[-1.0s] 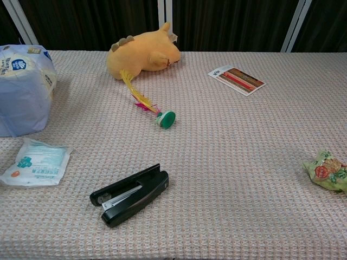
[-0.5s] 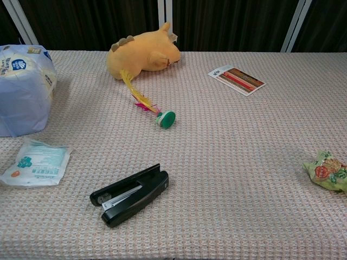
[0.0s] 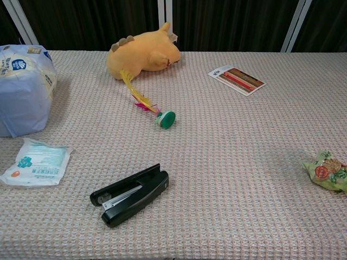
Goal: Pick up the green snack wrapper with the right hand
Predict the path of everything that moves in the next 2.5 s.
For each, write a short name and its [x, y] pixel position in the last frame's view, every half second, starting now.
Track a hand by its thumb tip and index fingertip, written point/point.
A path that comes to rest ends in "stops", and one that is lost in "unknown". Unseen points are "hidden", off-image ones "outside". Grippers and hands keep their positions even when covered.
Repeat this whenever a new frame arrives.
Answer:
green snack wrapper: [332, 172] [332, 172] [334, 168] [316, 116] [246, 87] [205, 101]
right robot hand: outside [323, 129]/[346, 89] [337, 159]/[341, 126] [324, 125]/[317, 100] [254, 92]/[245, 69] [224, 86]/[212, 37]

